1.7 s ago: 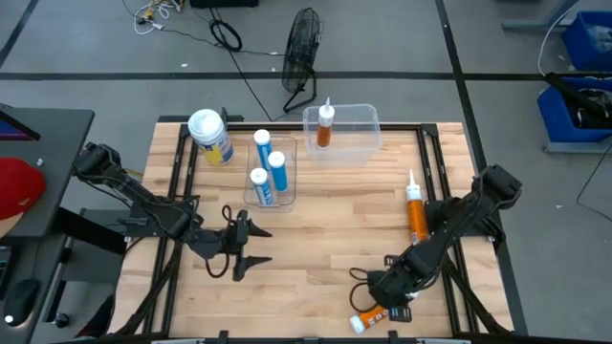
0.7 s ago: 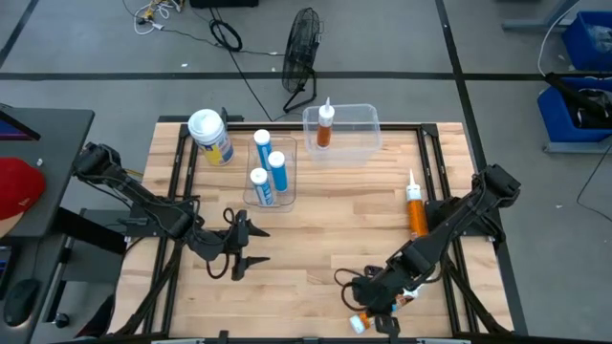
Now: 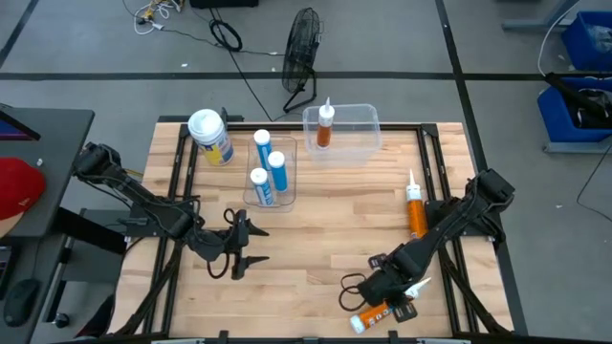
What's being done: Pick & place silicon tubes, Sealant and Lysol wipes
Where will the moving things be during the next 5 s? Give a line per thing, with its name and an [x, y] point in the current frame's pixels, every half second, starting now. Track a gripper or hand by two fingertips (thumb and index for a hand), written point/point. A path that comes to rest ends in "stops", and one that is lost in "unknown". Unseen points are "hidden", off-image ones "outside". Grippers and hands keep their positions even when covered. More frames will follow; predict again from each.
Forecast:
orange sealant tube with white nozzle: [386, 306] [386, 306] [386, 306] [386, 306] [385, 306] [379, 302] [359, 286] [338, 255] [317, 234] [301, 229] [300, 233]
robot's left gripper: [269, 235]/[269, 257] [269, 233]/[269, 255] [269, 232]/[269, 254] [268, 231]/[269, 254] [268, 231]/[269, 254] [268, 231]/[269, 254] [268, 231]/[269, 254] [275, 233]/[273, 257] [265, 245]/[270, 257] [275, 237]/[277, 235] [281, 216]/[284, 213]
robot's right gripper: [389, 303]/[385, 294] [409, 299]/[406, 292] [411, 303]/[406, 290] [413, 304]/[405, 287] [412, 306]/[405, 289] [409, 304]/[404, 291] [384, 291]/[381, 277] [342, 261]/[347, 247] [328, 258]/[335, 246] [305, 263]/[310, 255] [307, 269]/[312, 262]

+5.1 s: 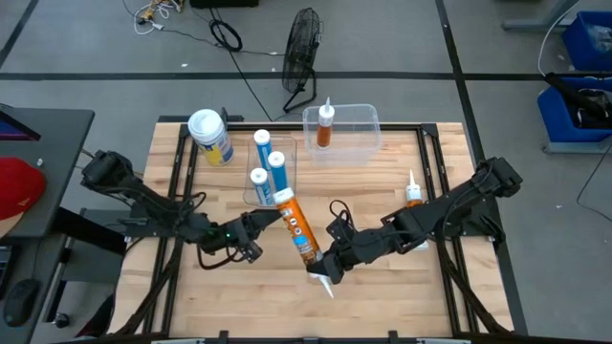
orange sealant tube with white nozzle: [300, 234] [296, 237] [293, 235] [292, 235] [292, 235] [293, 233] [286, 220] [279, 207] [272, 202] stops
human hand: outside outside outside outside outside outside outside outside [1, 295]/[10, 294] [5, 292]/[18, 292] [9, 290]/[24, 291]
robot's left gripper: [282, 215]/[284, 211] [284, 201]/[287, 200] [287, 200]/[288, 200] [287, 200]/[288, 200] [287, 200]/[287, 200] [286, 198]/[286, 199] [283, 193]/[288, 202] [280, 187]/[288, 201] [283, 193]/[290, 209] [288, 202]/[292, 218] [289, 203]/[293, 219]
robot's right gripper: [307, 268]/[313, 262] [303, 270]/[309, 264] [300, 268]/[305, 262] [299, 267]/[305, 261] [302, 273]/[306, 261] [319, 240]/[325, 225] [354, 225]/[360, 204] [351, 210]/[366, 187] [310, 212]/[327, 186] [290, 214]/[299, 180] [286, 211]/[286, 175]

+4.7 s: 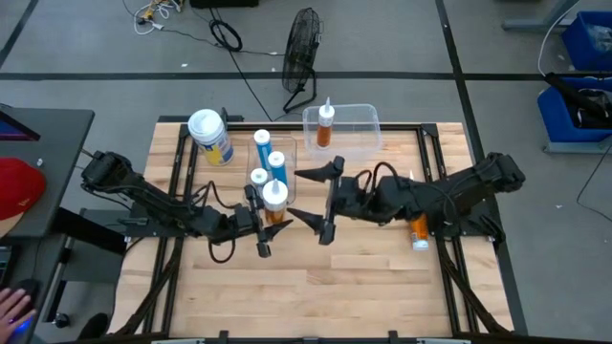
orange sealant tube with white nozzle: [274, 203] [278, 201] [281, 199] [282, 200] [281, 202] [283, 200] [296, 193] [317, 183] [348, 161] [372, 139] [362, 126]
robot's left gripper: [289, 203]/[293, 219] [290, 202]/[294, 218] [292, 201]/[296, 217] [292, 201]/[296, 216] [292, 199]/[297, 219] [290, 195]/[296, 217] [287, 191]/[295, 212] [285, 193]/[293, 212] [285, 202]/[292, 222] stops
robot's right gripper: [287, 208]/[295, 173] [280, 213]/[279, 178] [273, 209]/[273, 178] [272, 202]/[273, 183] [272, 205]/[273, 187] [273, 202]/[275, 184] [285, 196]/[291, 179] [302, 186]/[311, 170] [334, 154]/[347, 143] [365, 126]/[380, 120] [350, 111]/[364, 104]

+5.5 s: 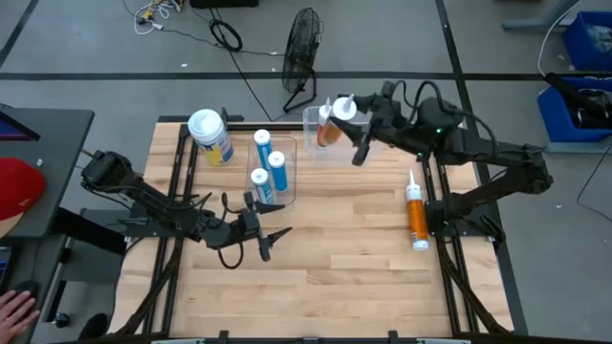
orange sealant tube with white nozzle: [337, 120] [351, 104] [353, 104] [355, 108] [351, 112] [349, 118] [349, 122] stops
robot's right gripper: [329, 114]/[337, 98] [341, 93]/[350, 79] [344, 89]/[354, 80] [351, 92]/[360, 86] [343, 101]/[352, 95] [340, 105]/[349, 99] [343, 109]/[351, 103] [343, 110]/[352, 103] [341, 112]/[351, 105] [340, 116]/[353, 107] [350, 111]/[364, 101]

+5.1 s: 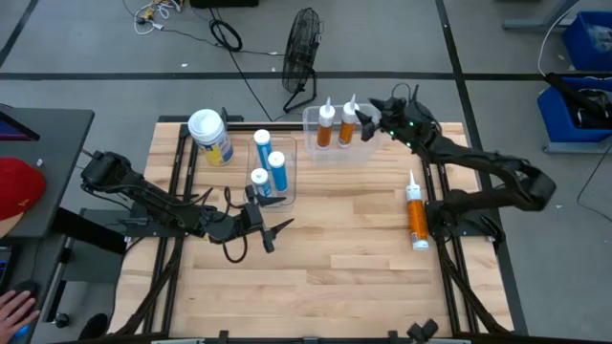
robot's right gripper: [354, 111]/[368, 101] [375, 143]/[389, 135] [399, 175]/[418, 173] [400, 191]/[420, 189] [404, 194]/[424, 190] [402, 197]/[416, 192] [405, 198]/[406, 198] [406, 197]/[407, 197] [395, 187]/[395, 187] [349, 193]/[349, 193] [357, 244]/[357, 244]

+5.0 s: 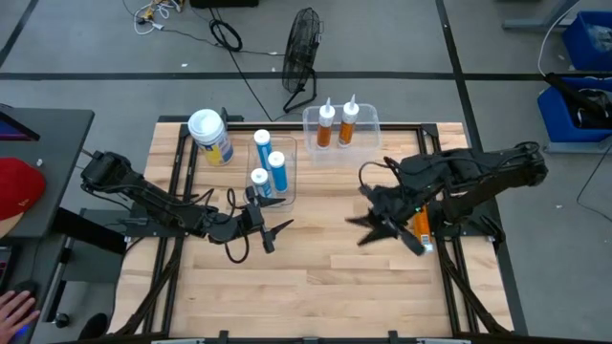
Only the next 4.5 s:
orange sealant tube with white nozzle: [420, 217] [420, 217] [420, 217] [420, 217] [420, 217] [420, 217] [416, 217] [407, 216] [398, 216] [388, 216]
robot's right gripper: [357, 244]/[357, 244] [369, 261]/[369, 261] [351, 212]/[351, 212] [386, 184]/[390, 182] [396, 194]/[413, 188] [403, 197]/[420, 193] [399, 197]/[413, 195] [376, 202]/[387, 201] [366, 196]/[374, 194] [396, 196]/[401, 194]

